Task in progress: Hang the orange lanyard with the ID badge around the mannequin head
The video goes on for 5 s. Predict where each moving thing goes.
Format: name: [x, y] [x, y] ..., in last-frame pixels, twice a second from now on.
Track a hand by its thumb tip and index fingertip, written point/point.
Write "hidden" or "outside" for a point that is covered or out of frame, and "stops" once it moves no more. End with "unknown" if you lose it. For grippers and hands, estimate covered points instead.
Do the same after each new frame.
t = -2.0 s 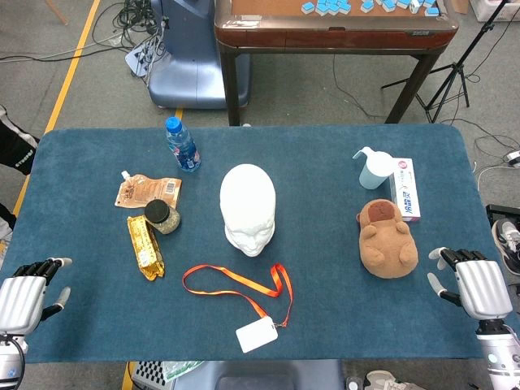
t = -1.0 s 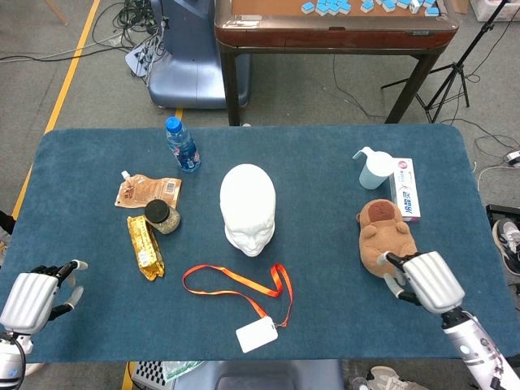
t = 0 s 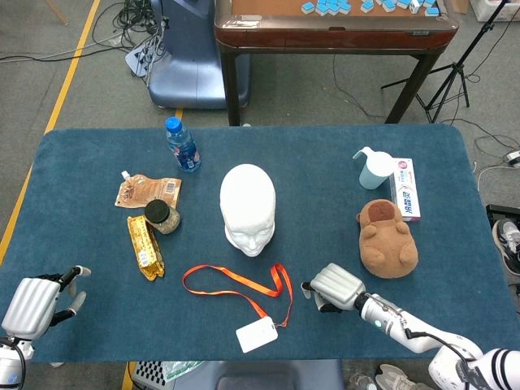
orange lanyard with ID badge: [244, 305] [244, 305] [244, 305] [249, 305] [258, 304] stops
left robot hand: [84, 293]/[89, 273] [83, 295]/[88, 276] [80, 298]/[84, 279] [80, 299]/[85, 280] [89, 294]/[95, 274] [128, 281]/[135, 260] [170, 276]/[177, 259] [191, 276]/[197, 264] [196, 275]/[200, 265] [197, 273]/[202, 262] [201, 272]/[202, 266]
right robot hand: [316, 296]/[308, 297] [303, 287]/[293, 285] [291, 286]/[282, 282] [314, 288]/[305, 285] [329, 291]/[318, 273] [323, 291]/[318, 245] [327, 294]/[325, 236] [334, 296]/[333, 239] [336, 299]/[334, 243] [338, 301]/[337, 245] [340, 301]/[340, 245]

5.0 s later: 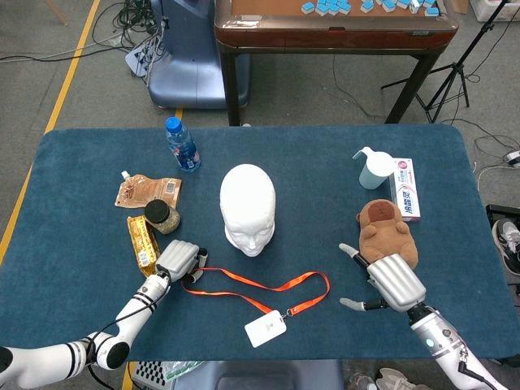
orange lanyard with ID badge: [258, 305] [258, 305] [258, 305] [258, 305] [257, 305] [257, 305] [255, 305] [254, 305] [258, 292] [262, 256] [245, 241]
left robot hand: [201, 272]/[202, 266] [203, 274]/[204, 268] [203, 276]/[203, 270] [201, 277]/[201, 272] [201, 277]/[201, 272] [201, 277]/[201, 272] [201, 278]/[201, 273] [201, 277]/[200, 272] [203, 258]/[203, 253] [204, 227]/[204, 222] [180, 202]/[179, 196]
right robot hand: [340, 301]/[340, 245] [334, 299]/[328, 258] [319, 291]/[312, 268] [309, 287]/[304, 271] [308, 283]/[305, 271] [305, 278]/[303, 270] [297, 278]/[295, 272] [293, 279]/[293, 273] [306, 261]/[306, 256] [314, 236]/[314, 231] [301, 226]/[301, 220]

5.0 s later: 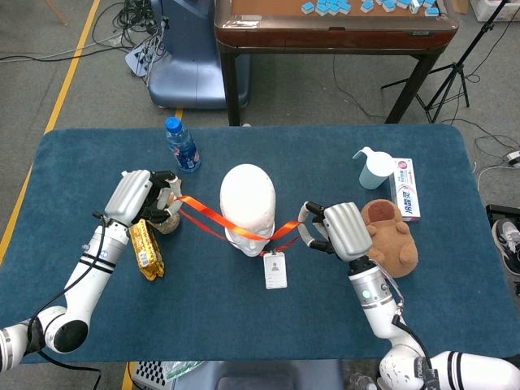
orange lanyard with ID badge: [245, 241] [249, 231] [254, 220] [256, 213] [257, 211] [257, 219] [257, 229] stops
left robot hand: [180, 202]/[179, 196] [186, 183]/[184, 178] [194, 169]/[193, 164] [198, 161]/[195, 157] [202, 166]/[201, 156] [196, 178]/[187, 128] [177, 191]/[167, 138] [128, 233]/[119, 175] [103, 256]/[92, 201] [101, 266]/[91, 211] [102, 273]/[92, 218]
right robot hand: [301, 226]/[301, 220] [308, 202]/[309, 197] [311, 189]/[312, 184] [311, 180]/[313, 175] [310, 176]/[318, 150] [300, 197]/[321, 145] [305, 214]/[323, 158] [334, 249]/[337, 199] [336, 266]/[324, 232] [313, 269]/[300, 244] [294, 272]/[281, 252]

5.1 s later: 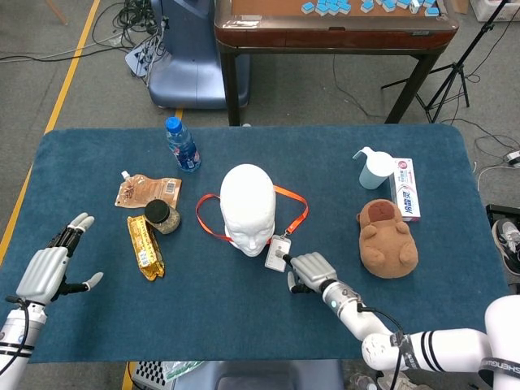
orange lanyard with ID badge: [257, 229] [257, 230] [253, 235] [250, 240] [246, 249] [246, 249] [244, 251] [240, 254] [239, 254] stops
left robot hand: [102, 274]/[93, 219] [106, 277]/[97, 222] [106, 279]/[99, 223] [106, 281]/[99, 225] [109, 281]/[103, 226] [109, 282]/[102, 227] [108, 283]/[101, 227] [109, 283]/[102, 228] [109, 284]/[101, 229] [106, 285]/[98, 230] [103, 286]/[94, 231]
right robot hand: [290, 273]/[277, 253] [288, 288]/[274, 269] [287, 295]/[272, 275] [289, 297]/[273, 276] [289, 308]/[271, 288] [293, 287]/[277, 267] [283, 286]/[268, 266] [279, 292]/[264, 272] [288, 294]/[273, 275] [279, 286]/[267, 270] [274, 283]/[262, 267]

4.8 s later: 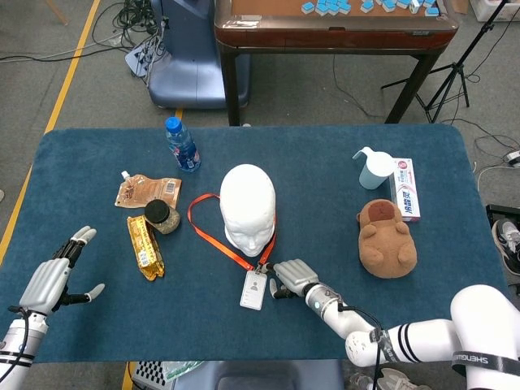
left robot hand: [104, 285]/[95, 231] [102, 286]/[93, 232] [102, 286]/[93, 232] [102, 288]/[93, 234] [104, 289]/[95, 234] [105, 289]/[96, 235] [103, 291]/[95, 236] [105, 290]/[97, 235] [97, 288]/[85, 234] [79, 289]/[61, 236] [68, 289]/[47, 237]
right robot hand: [272, 280]/[262, 269] [272, 288]/[256, 267] [255, 301]/[238, 282] [252, 309]/[237, 294] [255, 311]/[242, 298] [262, 311]/[250, 299] [255, 311]/[242, 298] [267, 305]/[256, 290] [304, 284]/[298, 256] [363, 271]/[366, 238] [399, 264]/[407, 227]

